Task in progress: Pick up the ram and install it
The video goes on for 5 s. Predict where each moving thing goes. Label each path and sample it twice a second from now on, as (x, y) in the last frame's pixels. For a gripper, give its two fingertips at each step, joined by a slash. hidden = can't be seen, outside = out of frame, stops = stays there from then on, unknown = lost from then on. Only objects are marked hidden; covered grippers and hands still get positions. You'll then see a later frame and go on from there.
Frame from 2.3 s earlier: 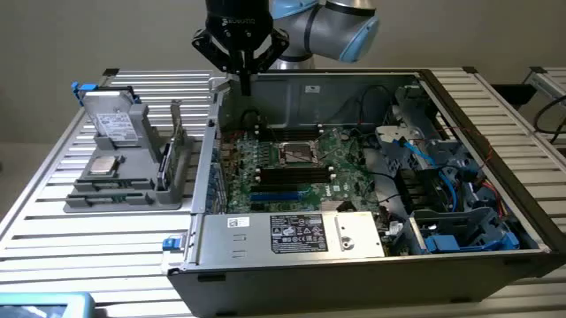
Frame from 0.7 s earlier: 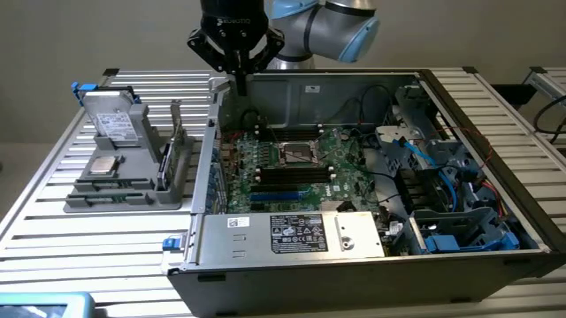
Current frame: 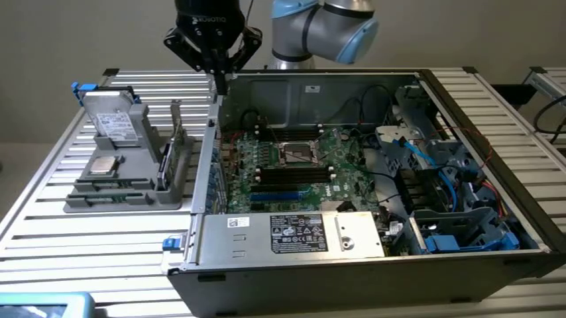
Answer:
gripper: (224, 92)/(224, 92) (209, 90)/(209, 90) (194, 89)/(193, 89) (179, 90)/(179, 90) (168, 94)/(167, 94) (163, 99)/(163, 99) (158, 106)/(158, 106) (145, 111)/(144, 111) (135, 114)/(134, 114) (125, 116)/(125, 116) (117, 118)/(117, 118)

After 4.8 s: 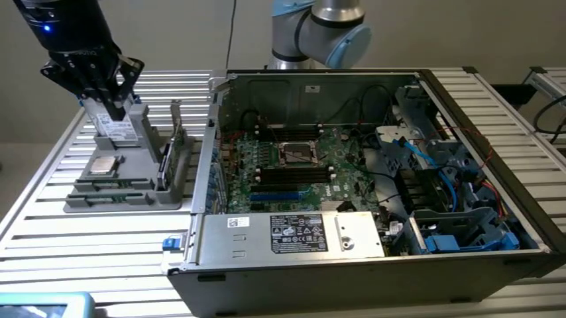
gripper: (120, 117)/(120, 117) (113, 120)/(112, 119) (107, 122)/(107, 122) (104, 124)/(104, 124) (103, 126)/(102, 126) stops

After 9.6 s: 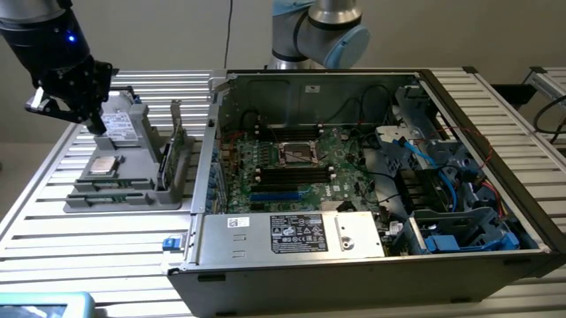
gripper: (99, 132)/(98, 132) (99, 133)/(99, 134) (101, 134)/(101, 135) (103, 136)/(103, 136) (100, 136)/(100, 137) (99, 136)/(95, 141) (101, 136)/(93, 148) (100, 139)/(92, 154) (102, 143)/(94, 157) (104, 147)/(96, 161) (105, 153)/(97, 168)

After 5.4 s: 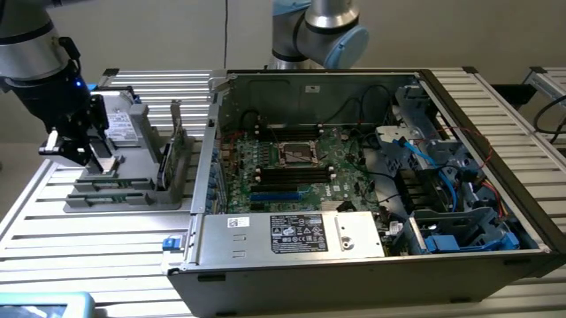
gripper: (105, 158)/(97, 173) (107, 162)/(99, 177) (108, 166)/(100, 180) (108, 169)/(101, 184) (110, 173)/(103, 187) (112, 177)/(105, 191) (113, 180)/(106, 195) (115, 183)/(108, 198) (117, 186)/(110, 201) stops

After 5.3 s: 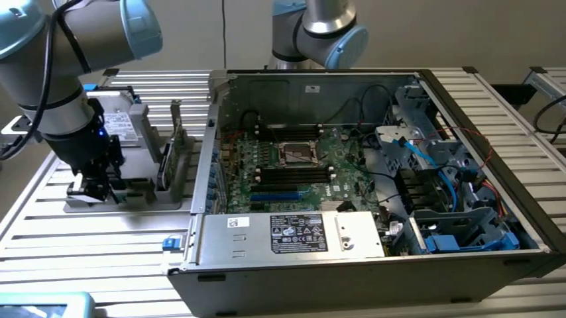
green RAM stick: (108, 199) (105, 195) (102, 191) (99, 187) (96, 183) (94, 179) (90, 174) (86, 167) (80, 158) (80, 150) (80, 146)
gripper: (119, 190)/(113, 204) (117, 194)/(114, 200) (113, 192)/(112, 194) (109, 186)/(109, 188) (106, 181)/(105, 183) (105, 178)/(104, 180) (101, 172)/(101, 174) (97, 165)/(97, 166) (93, 155)/(93, 157) (93, 147)/(92, 149) (96, 140)/(95, 142)

